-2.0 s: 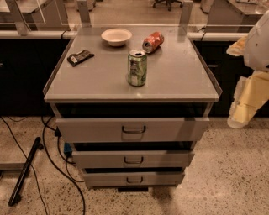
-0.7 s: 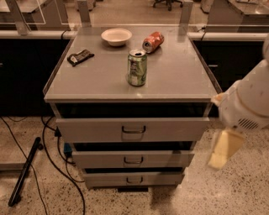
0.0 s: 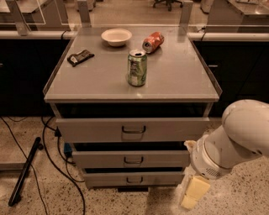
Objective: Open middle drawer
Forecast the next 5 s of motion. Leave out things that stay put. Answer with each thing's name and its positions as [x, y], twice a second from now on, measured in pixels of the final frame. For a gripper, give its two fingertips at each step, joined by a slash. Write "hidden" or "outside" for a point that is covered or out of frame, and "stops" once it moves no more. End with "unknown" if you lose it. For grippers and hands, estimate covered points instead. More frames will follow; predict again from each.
robot gripper: [185, 143]/[185, 207] [183, 145]/[182, 209] [179, 151]/[173, 212] [162, 156]/[155, 212] [156, 157]/[149, 212] [151, 159]/[143, 213] [142, 159]/[134, 212] [136, 160]/[129, 211] [135, 160]/[127, 208] [136, 159]/[128, 203] [137, 159]/[128, 199]

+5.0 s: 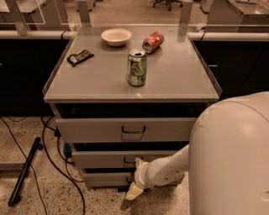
robot gripper: [137, 159]/[128, 199] [131, 159]/[122, 199] [132, 158]/[121, 199] [133, 156]/[122, 199] [130, 156]/[120, 198] [129, 155]/[119, 197] [129, 156]/[119, 195] [131, 157]/[121, 192] [133, 158]/[124, 190] [133, 159]/[125, 187] [132, 163]/[127, 180]

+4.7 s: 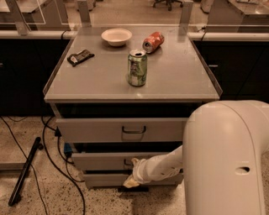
gray drawer with black handle: [133, 157] [133, 160] [132, 161] [132, 163] [132, 166] [132, 166] [132, 166] [132, 167] [132, 168] stops
robot gripper: [133, 159]/[125, 186] [132, 165]/[128, 176] [131, 169]/[129, 175] [130, 173]/[129, 178] [130, 178]/[129, 184] [130, 178]/[129, 184] [131, 179]/[129, 185] [131, 181]/[129, 187] [131, 182]/[129, 188] [131, 184]/[130, 190] [131, 186]/[130, 191]

